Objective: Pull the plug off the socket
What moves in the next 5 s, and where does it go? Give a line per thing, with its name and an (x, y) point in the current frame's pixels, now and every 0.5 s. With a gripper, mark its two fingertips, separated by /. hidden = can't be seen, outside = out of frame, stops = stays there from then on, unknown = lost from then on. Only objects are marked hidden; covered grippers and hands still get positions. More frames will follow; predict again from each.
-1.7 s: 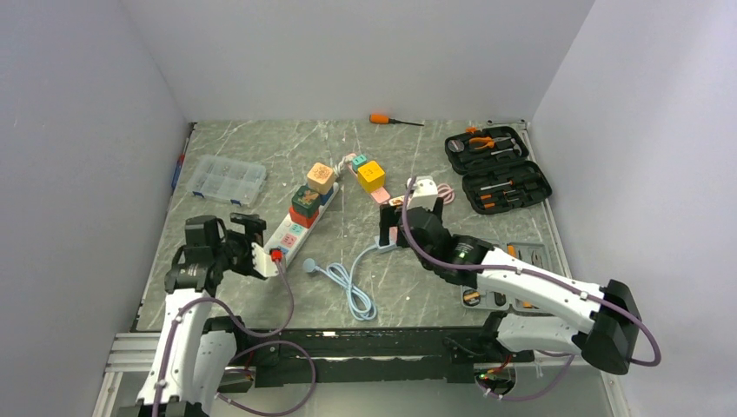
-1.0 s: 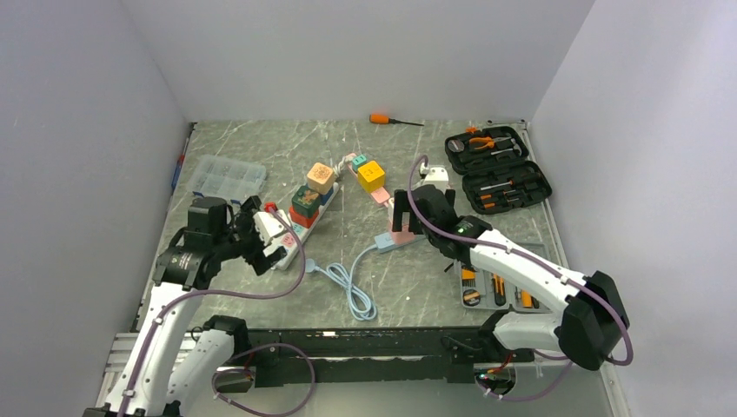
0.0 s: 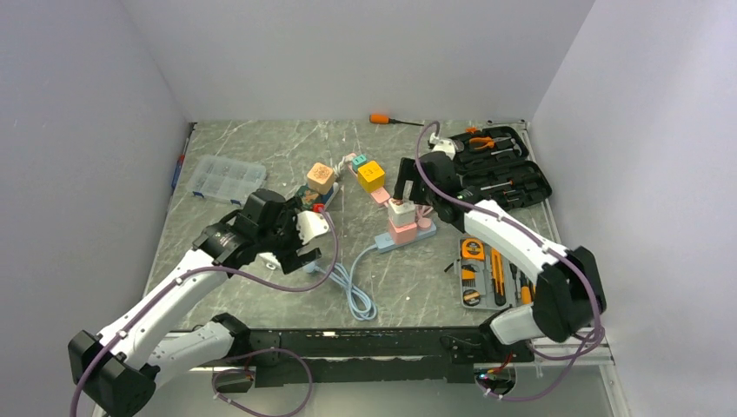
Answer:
light blue power strip: (405, 235) (404, 237) (404, 239) (397, 245) (390, 252) (395, 250) (398, 249) (398, 249) (398, 248) (398, 244) (390, 237)
pink cube adapter: (402, 232) (401, 234) (401, 236) (396, 241) (389, 247) (393, 245) (395, 243) (396, 243) hidden hidden (388, 229)
white cube adapter: (401, 212) (399, 216) (398, 219) (393, 224) (386, 228) (390, 226) (393, 226) hidden hidden hidden hidden
round pink plug: (424, 222) hidden hidden hidden hidden (412, 234) (412, 234) (412, 234) (412, 234) (416, 229) (407, 221)
robot's left gripper: (295, 223)/(308, 257) (301, 219)/(311, 254) (309, 212)/(318, 247) (331, 208)/(336, 244) (333, 232)/(340, 267) (347, 240)/(360, 271) (370, 231)/(385, 256) (383, 238)/(398, 263) (390, 231)/(404, 254) (396, 225)/(408, 242) (382, 217)/(399, 228)
robot's right gripper: (396, 188)/(428, 192) (387, 195)/(410, 202) (383, 208)/(406, 216) (381, 211)/(404, 219) (366, 228)/(395, 234) (400, 220)/(427, 231) (417, 223)/(441, 237) (422, 225)/(445, 240) (422, 231)/(445, 246) (424, 230)/(446, 246) (425, 219)/(443, 236)

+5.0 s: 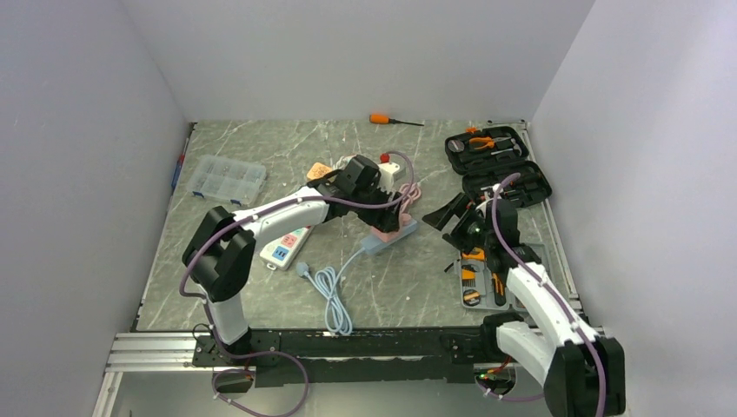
light blue power strip: (389, 236) (396, 222) (402, 209) (404, 207) (406, 204) (407, 210) (418, 228) stops
pink cube adapter: (388, 229) (391, 215) (393, 202) (394, 200) (397, 198) (394, 198) (386, 196) (360, 229) hidden (348, 230) (347, 235)
round pink plug: (405, 220) (409, 206) (415, 193) (415, 189) (414, 185) (415, 189) (425, 206) stops
robot's left gripper: (381, 216)/(398, 227) (381, 210)/(399, 216) (388, 194)/(406, 199) (388, 193)/(406, 197) (389, 190)/(408, 195) (385, 189)/(402, 194) (379, 184)/(394, 194) (353, 214)/(365, 233) (343, 221)/(351, 241) (350, 220)/(356, 240) (351, 223)/(358, 244)
robot's right gripper: (425, 217)/(443, 235) (391, 231)/(410, 244) (375, 221)/(392, 231) (378, 217)/(387, 223) (389, 218)/(393, 223) (395, 230)/(400, 236) (402, 241)/(408, 246) (403, 236)/(420, 249) (427, 221)/(446, 236) (425, 228)/(445, 244) (414, 224)/(432, 239)

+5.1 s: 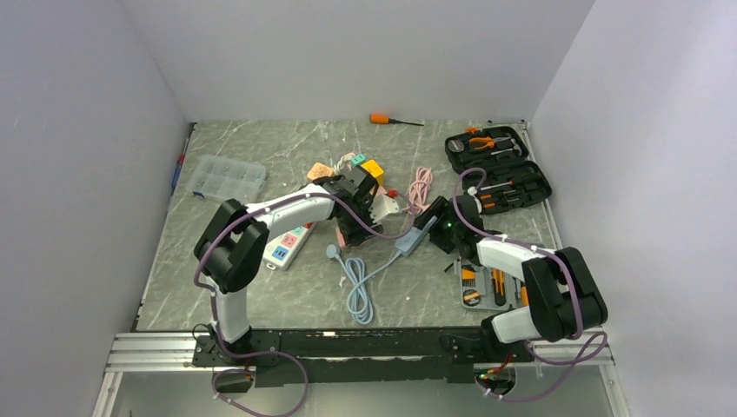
pink cube adapter: (347, 236) (337, 248) stops
round pink plug: (428, 210) (422, 209) (419, 204) (419, 202) (419, 201) (411, 203) (398, 204) (394, 205) (393, 207) hidden hidden
robot's left gripper: (352, 225)/(358, 246) (341, 245)/(348, 264) (328, 247)/(340, 274) (340, 213)/(352, 243) (360, 194)/(368, 221) (376, 195)/(376, 220) (386, 197)/(384, 222) (394, 204)/(389, 225) (389, 211)/(387, 219) stops
robot's right gripper: (413, 222)/(430, 237) (409, 224)/(418, 232) (415, 222)/(421, 226) (424, 229)/(431, 231) (421, 224)/(428, 226) (411, 226)/(419, 227) (405, 223)/(412, 222) (401, 220)/(408, 219) (401, 221)/(408, 220) (389, 224)/(406, 222) (400, 235)/(424, 234)

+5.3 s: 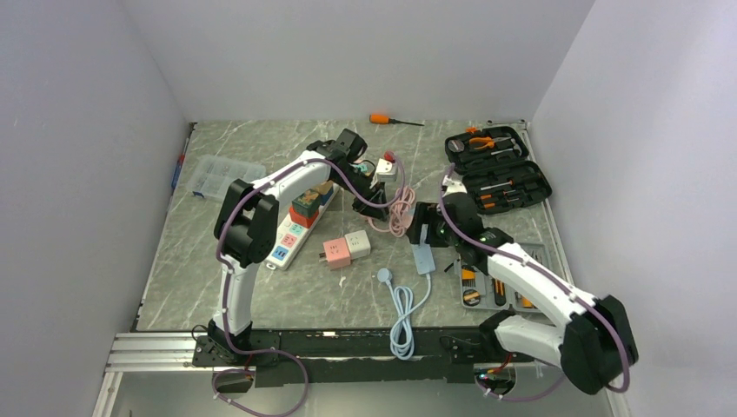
light blue power strip: (421, 242) (417, 239) (413, 234) (405, 232) (402, 230) (402, 227) (400, 223) stops
round pink plug: hidden hidden (407, 210) (392, 210) (388, 207) (389, 204) (387, 201) (384, 203) stops
pink power strip with yellow cube: (364, 179) (364, 179) (362, 179) (355, 181) (353, 181) (353, 181) (349, 181) hidden hidden hidden hidden
robot's left gripper: (389, 214)/(387, 221) (387, 209)/(381, 233) (391, 204)/(385, 229) (395, 204)/(388, 228) (392, 211)/(386, 226) (391, 207)/(385, 222) (391, 202)/(386, 213) (386, 207)/(380, 217) stops
robot's right gripper: (408, 232)/(434, 233) (410, 239)/(422, 239) (404, 228)/(412, 227) (393, 227)/(400, 225) (390, 226)/(397, 224) (392, 223)/(399, 221) (391, 219)/(398, 216) (389, 222)/(395, 219) (391, 217)/(397, 215) (387, 219)/(393, 216) (385, 221)/(391, 217)

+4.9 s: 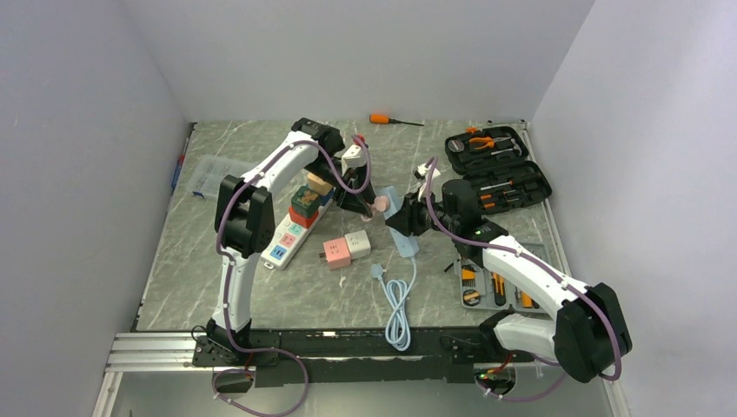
light blue power strip: (398, 222) (398, 222) (398, 224) (398, 225) (398, 225) (395, 220) (411, 200) (426, 201) (428, 206) (427, 212) (427, 217)
round pink plug: (381, 204) (381, 204) (380, 205) (379, 207) (378, 207) (374, 205) (384, 221) (380, 211) (385, 206) (394, 205) (401, 204)
pink power strip with yellow cube: hidden hidden hidden hidden hidden hidden (366, 190) (360, 188) (356, 184) (353, 180) (350, 176)
robot's left gripper: (380, 208)/(374, 216) (381, 209)/(373, 220) (383, 209)/(374, 222) (378, 215)/(377, 216) (377, 216)/(376, 217) (373, 214)/(372, 215) (382, 229)/(381, 230) (384, 213)/(383, 214) (386, 219)/(385, 220) (388, 195)/(388, 196) (364, 177)/(372, 197)
robot's right gripper: (386, 220)/(392, 217) (386, 221)/(392, 218) (387, 222)/(394, 218) (384, 225)/(390, 221) (386, 224)/(392, 220) (383, 220)/(388, 216) (401, 199)/(408, 197) (416, 194)/(423, 193) (429, 210)/(438, 210) (419, 208)/(442, 211) (401, 214)/(428, 214)

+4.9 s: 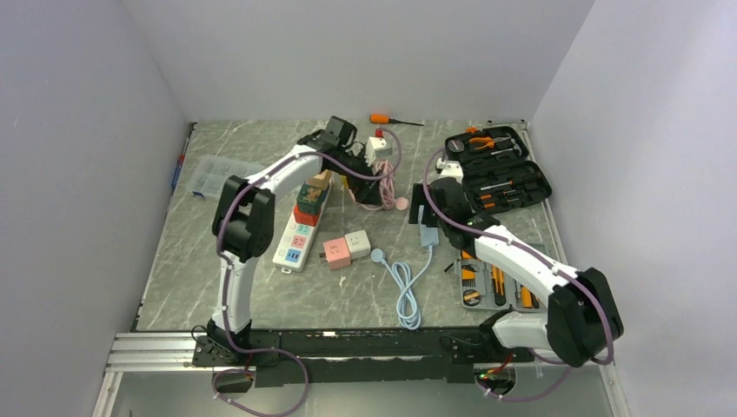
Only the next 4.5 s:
pink cube adapter: (336, 252) (336, 252) (336, 252) (336, 252) (336, 252) (342, 261) (349, 271) (355, 275) stops
robot's left gripper: (375, 183)/(382, 204) (328, 178)/(339, 201) (290, 199)/(306, 221) (285, 207)/(303, 228) (262, 201)/(285, 216) (244, 210)/(269, 222) (241, 210)/(267, 222) (242, 210)/(267, 222) (243, 213)/(268, 225) (234, 205)/(262, 219)
robot's right gripper: (411, 210)/(438, 211) (357, 258)/(375, 252) (382, 276)/(392, 276) (405, 247)/(423, 251) (340, 222)/(360, 219) (321, 237)/(333, 233) (325, 258)/(332, 254) (342, 265)/(352, 260) (348, 269)/(382, 257) (346, 269)/(379, 262)

